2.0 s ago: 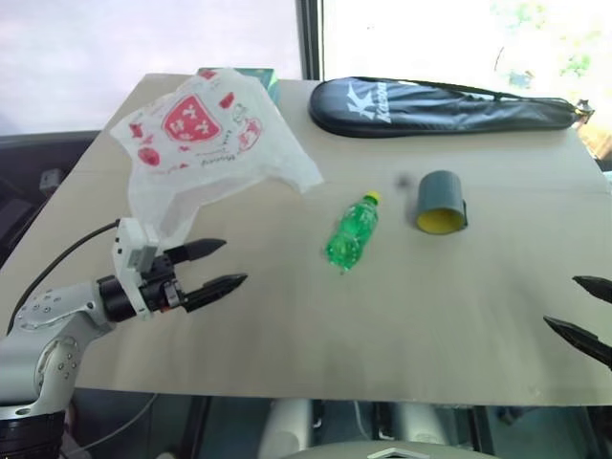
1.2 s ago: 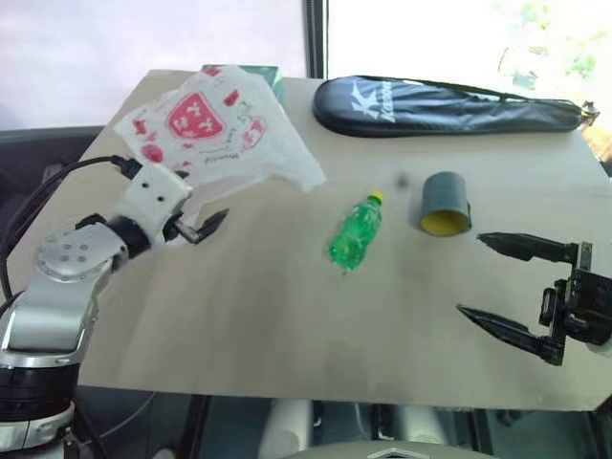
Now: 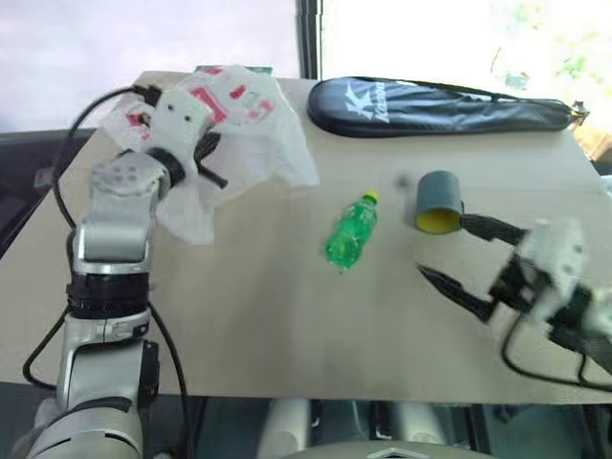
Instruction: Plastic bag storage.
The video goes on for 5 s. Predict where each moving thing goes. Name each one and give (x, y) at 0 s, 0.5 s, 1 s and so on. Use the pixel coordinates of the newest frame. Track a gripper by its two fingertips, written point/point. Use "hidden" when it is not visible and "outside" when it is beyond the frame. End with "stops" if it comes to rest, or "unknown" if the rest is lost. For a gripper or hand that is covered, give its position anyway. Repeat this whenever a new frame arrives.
white plastic bag with red print: (218, 143) (233, 142) (234, 144) (245, 148) (277, 169) (278, 181) (269, 188) (268, 186) (274, 184) stops
green plastic bottle: (352, 232) (349, 231) (357, 234) (366, 245) (331, 222) (291, 218) (248, 230) (230, 233) stops
gray mug with yellow interior: (441, 203) (439, 202) (430, 198) (430, 198) (426, 198) (425, 198) (425, 198) (425, 198) (428, 198) (417, 195) (296, 190)
left gripper: (212, 132)/(221, 135) (220, 135)/(229, 139) (229, 140)/(237, 143) (268, 144)/(273, 148) (295, 173)/(299, 177) (285, 181)/(288, 185) (276, 181)/(279, 185) (265, 168)/(268, 172) (273, 164)/(275, 166) (278, 149)/(281, 153) (274, 148)/(277, 151)
right gripper: (449, 218)/(417, 265) (369, 209)/(345, 222) (346, 209)/(339, 219) (348, 221)/(340, 231) (314, 193)/(309, 200) (300, 179)/(296, 184) (296, 176)/(293, 180) (379, 160)/(347, 181) (446, 173)/(421, 208) (435, 189)/(428, 199) (301, 179)/(295, 190)

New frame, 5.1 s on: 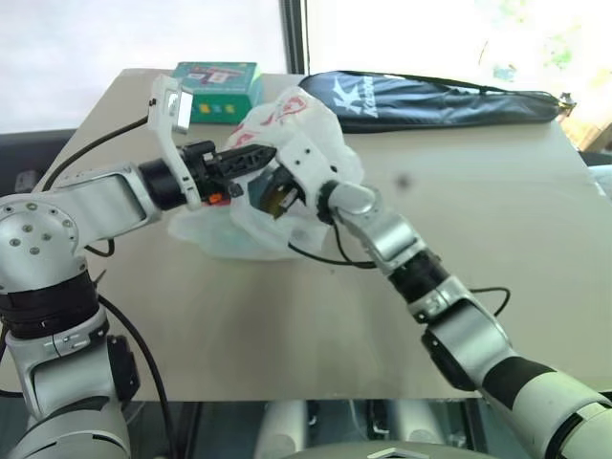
white plastic bag with red print: (274, 181) (282, 178) (280, 179) (284, 184) (282, 188) (282, 184) (285, 178) (286, 179) (283, 167) (262, 134) (260, 110)
green plastic bottle: (230, 233) (230, 233) (230, 233) (230, 233) hidden hidden hidden hidden hidden hidden (240, 188)
gray mug with yellow interior: (272, 189) (266, 184) (270, 189) (277, 199) (280, 206) (280, 203) (280, 199) (279, 198) (277, 193) (283, 186) (300, 180)
left gripper: (274, 147)/(276, 151) (269, 142)/(272, 146) (278, 146)/(282, 150) (281, 170)/(287, 179) (283, 247)/(293, 258) (304, 262)/(312, 267) (316, 235)/(325, 243) (293, 243)/(309, 265) (285, 182)/(290, 185) (152, 81)/(160, 82) (63, 3)/(73, 3)
right gripper: (274, 177)/(268, 188) (329, 161)/(305, 200) (358, 150)/(344, 173) (372, 145)/(367, 152) (380, 143)/(375, 150) (378, 143)/(372, 151) (376, 144)/(370, 152) (372, 148)/(366, 155) (372, 138)/(366, 145) (379, 80)/(374, 87) (398, 43)/(393, 49)

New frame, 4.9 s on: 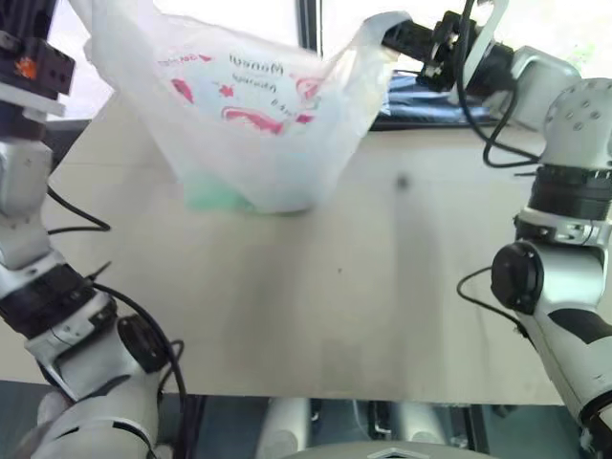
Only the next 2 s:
white plastic bag with red print: (245, 107) (322, 121) (374, 146) (381, 159) (388, 172)
green plastic bottle: (228, 188) (287, 189) (324, 189) stops
gray mug with yellow interior: (287, 180) (351, 182) (396, 193) (397, 196) (398, 200)
left gripper: (46, 0)/(55, 0) (133, 13)/(142, 14) (214, 71)/(223, 75) (231, 141)/(249, 155) (249, 211)/(275, 234)
right gripper: (385, 34)/(381, 41) (449, 76)/(445, 81) (484, 146)/(479, 153) (519, 211)/(504, 234) (554, 276)/(529, 315)

